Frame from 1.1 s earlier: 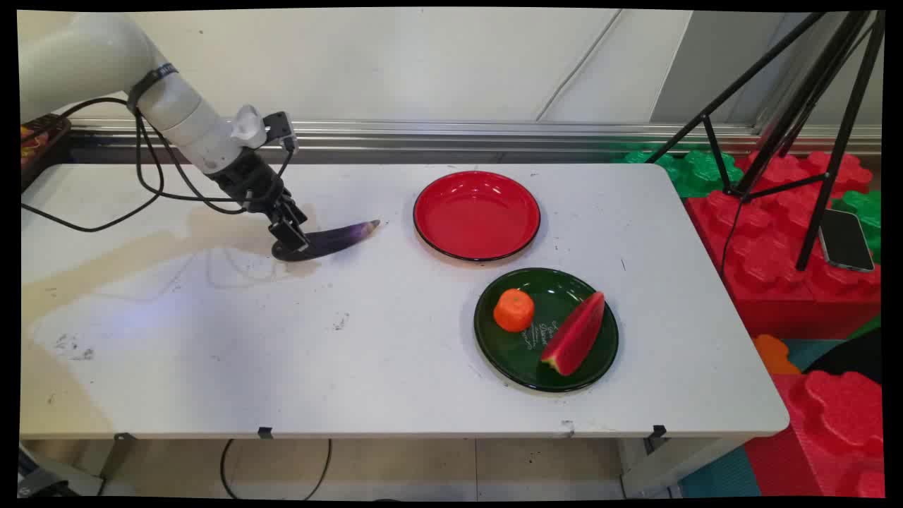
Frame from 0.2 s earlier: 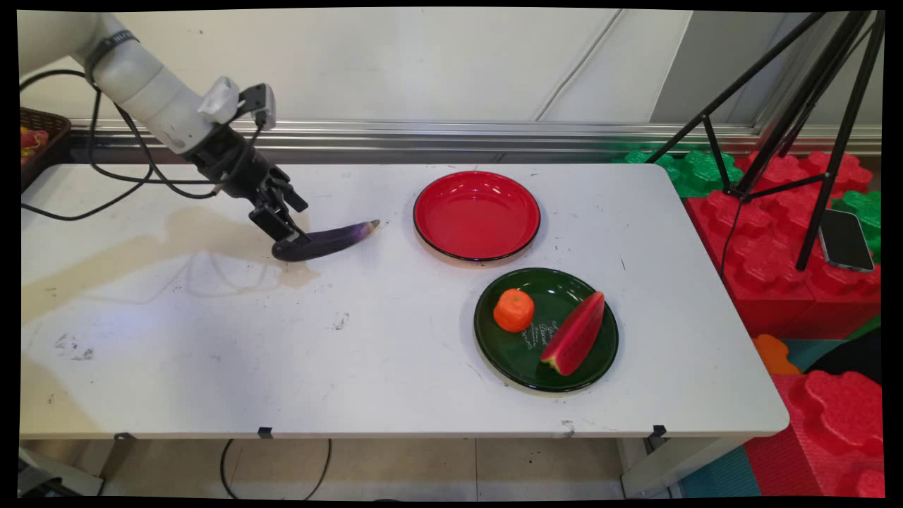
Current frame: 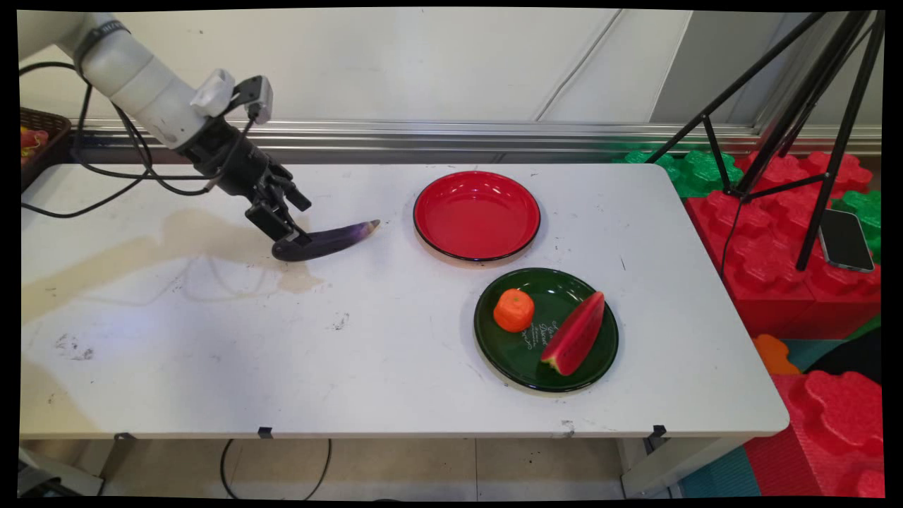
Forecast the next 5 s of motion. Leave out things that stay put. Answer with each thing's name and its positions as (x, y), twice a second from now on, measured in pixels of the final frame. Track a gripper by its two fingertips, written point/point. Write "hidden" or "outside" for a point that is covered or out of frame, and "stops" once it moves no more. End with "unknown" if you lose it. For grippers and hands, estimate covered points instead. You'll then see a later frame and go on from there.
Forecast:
black robot gripper: (306, 240)/(309, 205) (316, 244)/(326, 204) (346, 255)/(359, 211) (395, 272)/(407, 224) (432, 289)/(443, 241) (459, 308)/(469, 260) (487, 327)/(495, 280) (498, 331)/(505, 288) (503, 331)/(509, 293) (509, 330)/(513, 297) (504, 320)/(508, 286)

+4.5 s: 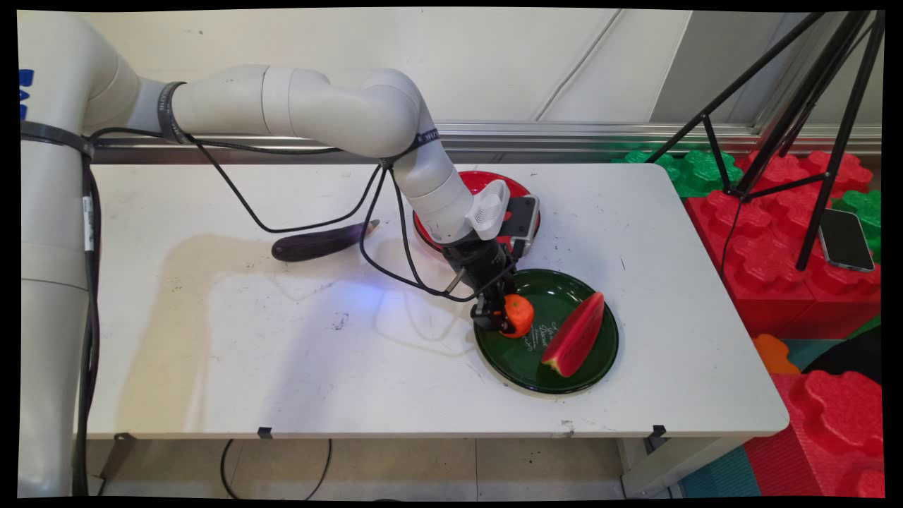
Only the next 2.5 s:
orange tangerine: (514, 316) (507, 304) (500, 291) (468, 271) (417, 259) (380, 258)
black robot gripper: (509, 330)/(514, 298) (503, 319)/(508, 285) (497, 308)/(502, 273) (465, 286)/(469, 251) (413, 274)/(418, 240) (378, 272)/(382, 240)

